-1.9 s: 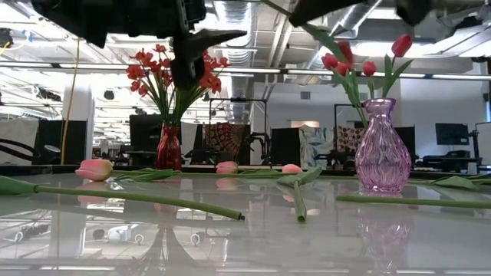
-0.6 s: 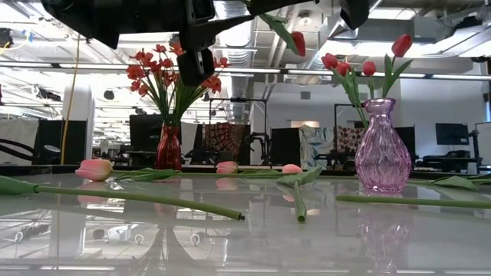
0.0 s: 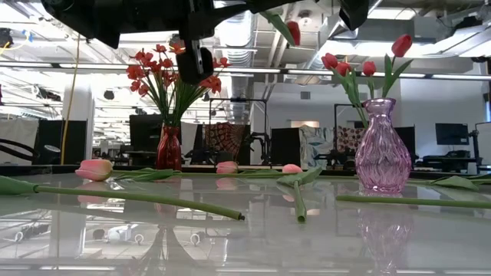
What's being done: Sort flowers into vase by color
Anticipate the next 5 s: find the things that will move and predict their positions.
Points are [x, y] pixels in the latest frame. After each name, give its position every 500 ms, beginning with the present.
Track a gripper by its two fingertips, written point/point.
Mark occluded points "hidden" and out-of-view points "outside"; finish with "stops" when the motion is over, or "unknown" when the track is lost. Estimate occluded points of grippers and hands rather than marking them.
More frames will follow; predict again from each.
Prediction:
red tulip: [278, 23] [269, 26] [260, 30] [255, 28] [256, 24] stops
robot's left gripper: [253, 1]/outside [254, 3]/[254, 3] [259, 38]/[259, 38] outside outside outside outside outside outside outside outside
robot's right gripper: [253, 12]/[252, 9] [256, 18]/[249, 7] [337, 4]/[323, 4] outside outside outside outside outside outside outside outside

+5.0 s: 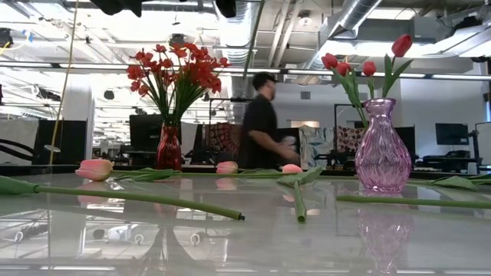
red tulip: [257, 21] [300, 22] [338, 23] [352, 25] [353, 39] [351, 42] [350, 46] [353, 50] [357, 58] [361, 72] [364, 75]
red tulip: [392, 74] [392, 74] [392, 74] [394, 75] [394, 77] [395, 78] [396, 78] [397, 79] [398, 81] [397, 87] [397, 88]
red tulip: [347, 86] [347, 86] [347, 86] [347, 86] [347, 85] [348, 83] [348, 82] [348, 82] [349, 81] [351, 80] [354, 78]
robot's left gripper: outside [264, 7]/outside [238, 4]/outside [239, 9]/outside [239, 11]/outside stops
robot's right gripper: outside outside [334, 34]/[334, 34] [349, 48]/[350, 48] [353, 56]/[354, 56] [350, 62]/[352, 62] [348, 62]/[349, 62] [353, 67]/[354, 67] [357, 75]/[359, 75] [361, 88]/[362, 88] [361, 93]/[364, 93]

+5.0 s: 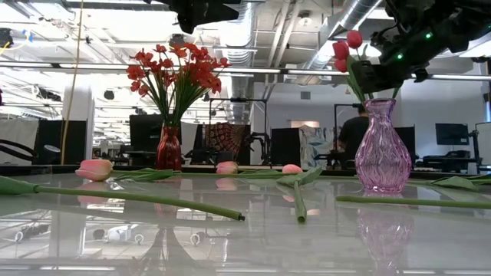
robot's left gripper: [238, 15]/[241, 1] [238, 15]/[241, 2] [238, 15]/[241, 2] [239, 14]/[241, 1] [239, 14]/[241, 1] [239, 14]/[241, 1] [239, 14]/[241, 1] [239, 14]/[241, 1] [238, 17]/[239, 2] [229, 20]/[226, 4] [215, 37]/[206, 21]
robot's right gripper: [361, 93]/[364, 93] [357, 91]/[368, 90] [362, 91]/[372, 90] [368, 89]/[376, 88] [366, 89]/[373, 90] [368, 91]/[377, 91] [370, 94]/[381, 95] [375, 96]/[386, 100] [382, 83]/[393, 90] [387, 76]/[397, 86] [408, 64]/[415, 77]

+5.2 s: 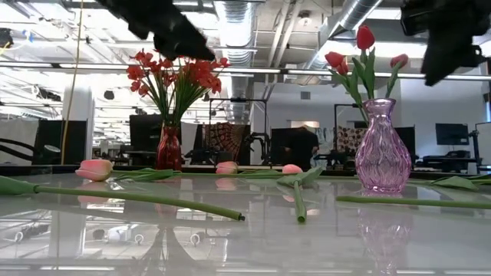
pink tulip: [144, 173] [144, 173] [144, 173] [142, 173] [139, 173] [155, 140] [187, 80] [206, 73] [209, 77] [204, 75] [205, 65]
robot's left gripper: [213, 57]/[206, 44] [202, 85]/[197, 76] [195, 159]/[193, 162] [194, 171]/[191, 175] [194, 188]/[192, 191] [199, 135]/[199, 135] [226, 61]/[226, 61] [232, 78]/[232, 78] [232, 79]/[232, 79] [232, 79]/[232, 79] [239, 72]/[233, 79]
robot's right gripper: [426, 73]/[431, 85] [451, 86]/[449, 99] [453, 93]/[447, 103] [446, 93]/[439, 102] [441, 92]/[436, 101] [402, 31]/[398, 48] [318, 5]/[316, 25] [271, 51]/[273, 74] [255, 71]/[257, 91] [255, 74]/[256, 88] [259, 80]/[259, 81]

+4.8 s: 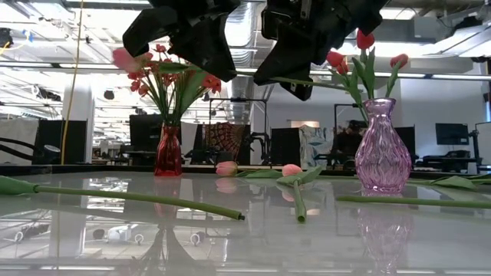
pink tulip: [199, 72] [217, 50] [299, 10] [372, 11] [361, 20] [350, 29] [340, 30] [330, 30] [325, 30] stops
purple glass vase: [382, 150] [382, 150] [382, 150] [382, 150] [382, 150] [382, 150] [387, 150] [391, 150] stops
robot's left gripper: [233, 78]/[230, 81] outside/[233, 1] outside outside outside outside outside outside outside outside outside
robot's right gripper: [258, 78]/[258, 79] [269, 65]/[269, 66] [316, 0]/[316, 2] outside [337, 6]/[337, 7] [335, 18]/[335, 19] [342, 41]/[342, 42] [342, 38]/[342, 41] [358, 20]/[357, 24] [403, 19]/[404, 21] [405, 13]/[407, 18]

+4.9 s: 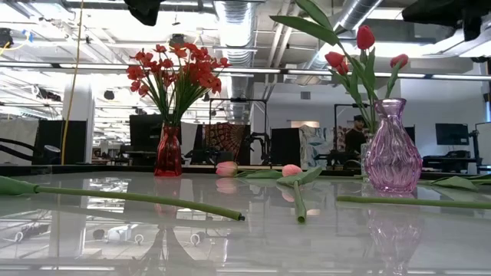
pink tulip: [453, 182] [453, 182] [453, 182] [453, 182] [453, 182] [453, 182] [463, 183] [457, 157] [429, 121] [390, 66] [384, 37]
robot's left gripper: outside outside outside outside [195, 4]/outside [195, 6]/outside [194, 7]/outside [193, 11]/outside [194, 10]/outside stops
robot's right gripper: [404, 13]/[405, 17] outside [392, 1]/[390, 13] [432, 119]/[440, 122] [417, 160]/[425, 161] [423, 187]/[434, 186] [439, 191]/[442, 191] [430, 154]/[430, 154] [395, 108]/[395, 108] [365, 51]/[365, 51] outside

